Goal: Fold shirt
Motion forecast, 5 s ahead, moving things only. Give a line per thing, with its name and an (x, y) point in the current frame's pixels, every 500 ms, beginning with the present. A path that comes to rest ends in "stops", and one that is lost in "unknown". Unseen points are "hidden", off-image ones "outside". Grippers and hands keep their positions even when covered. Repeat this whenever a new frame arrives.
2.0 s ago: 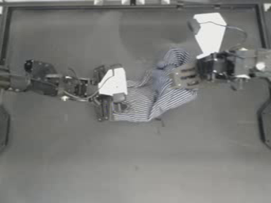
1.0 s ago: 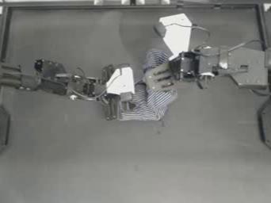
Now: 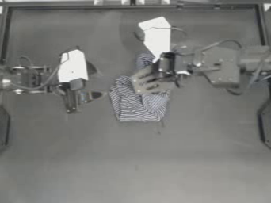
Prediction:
robot's left gripper: (99, 84) (90, 84) (83, 85) (79, 84) (77, 83) (80, 79) (103, 71) (134, 71) (136, 79) (129, 82) (125, 85)
robot's right gripper: (150, 85) (138, 86) (126, 93) (116, 95) (109, 94) (124, 79) (154, 76) (171, 82) (166, 87) (158, 93) (154, 95)

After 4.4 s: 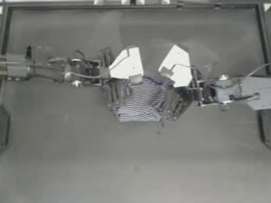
navy and white striped shirt: (138, 94) (138, 94) (138, 95) (139, 95) (139, 96) (140, 101) (142, 112) (141, 114) stops
robot's left gripper: (130, 81) (125, 84) (124, 86) (124, 92) (124, 100) (126, 104) (132, 114) (133, 107) (129, 109) (128, 121) (124, 125)
robot's right gripper: (159, 93) (154, 94) (155, 97) (156, 104) (160, 117) (161, 117) (162, 120) (163, 116) (161, 104) stops

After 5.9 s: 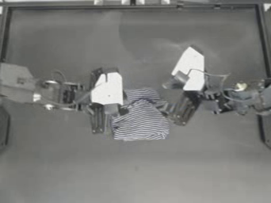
robot's left gripper: (126, 106) (126, 104) (122, 106) (121, 105) (120, 92) (108, 90) (91, 96) (74, 98) (62, 99) (51, 100) (39, 96)
robot's right gripper: (162, 97) (161, 114) (162, 112) (166, 107) (170, 106) (179, 103) (191, 97) (194, 94) (197, 95) (206, 88) (206, 85)

